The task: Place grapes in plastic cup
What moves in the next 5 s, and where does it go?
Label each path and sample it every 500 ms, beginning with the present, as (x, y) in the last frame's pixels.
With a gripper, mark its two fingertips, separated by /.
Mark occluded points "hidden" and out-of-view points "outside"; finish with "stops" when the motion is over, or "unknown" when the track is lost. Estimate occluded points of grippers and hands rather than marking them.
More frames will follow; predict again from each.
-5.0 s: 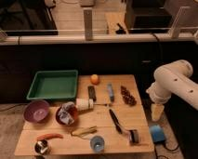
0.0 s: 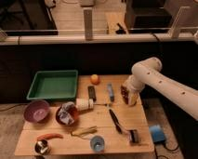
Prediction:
robot's right gripper: (130, 103)/(123, 84) (129, 101)/(123, 82) (129, 99)/(123, 80) (130, 97)/(124, 79) (132, 97)/(125, 79) (132, 97)/(125, 80) (132, 99)/(124, 82) (131, 100)/(123, 84) (131, 100)/(122, 85) (129, 102)/(120, 87) (126, 100)/(121, 91)

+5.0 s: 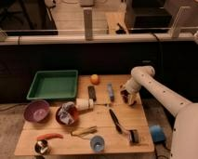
robot's right gripper: (126, 100)/(121, 91) (124, 96)/(123, 95) (124, 96)/(123, 95) (124, 96)/(124, 94) (124, 94)/(123, 93) (124, 91)/(123, 90) (125, 89)/(123, 88) (126, 87)/(124, 86) (126, 87)/(125, 86) (126, 88)/(125, 86) (126, 89)/(124, 88)

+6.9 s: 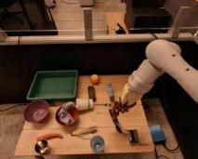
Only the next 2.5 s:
bunch of dark red grapes: (121, 108) (113, 117) (105, 124) (101, 130) (100, 135) (100, 139)
robot's right gripper: (125, 104)/(123, 103) (119, 110)/(116, 110) (110, 118)/(108, 118) (107, 125)/(104, 126) (104, 129)/(102, 130) (104, 132)/(102, 133)

